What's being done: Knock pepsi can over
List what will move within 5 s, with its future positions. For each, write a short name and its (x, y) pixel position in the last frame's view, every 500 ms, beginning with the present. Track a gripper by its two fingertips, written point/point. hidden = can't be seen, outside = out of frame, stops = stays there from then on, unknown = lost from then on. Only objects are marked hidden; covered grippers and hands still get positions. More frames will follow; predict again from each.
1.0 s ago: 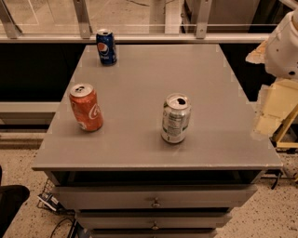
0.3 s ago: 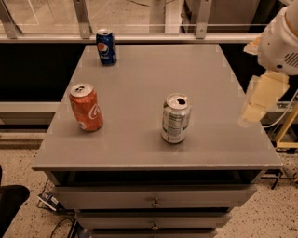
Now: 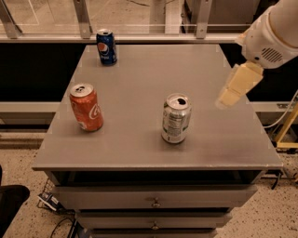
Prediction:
robot gripper: (219, 106)/(236, 40) (192, 81)/(220, 26) (176, 68)/(209, 20) (159, 62)/(194, 22) (132, 62)/(167, 32) (115, 63)/(149, 37) (100, 63)/(133, 40) (90, 62)/(123, 40) (83, 62)/(116, 40) (84, 61)/(118, 39) (90, 57)/(116, 39)

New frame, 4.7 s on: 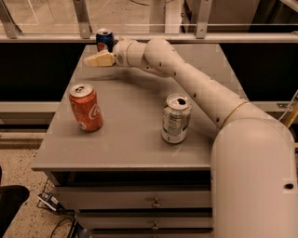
blue Pepsi can: (107, 47) (107, 47) (106, 47) (105, 47) (104, 46) (104, 45) (103, 40) (106, 49) (109, 58) (112, 66) (113, 69)
robot gripper: (85, 61)/(120, 38) (93, 54)/(115, 39) (97, 49)/(107, 41) (96, 50)/(105, 42) (95, 50)/(104, 42) (95, 49)/(103, 41) (95, 46)/(101, 38) (99, 56)/(105, 47) (104, 66)/(109, 55) (107, 75)/(112, 64) (108, 79)/(112, 66)

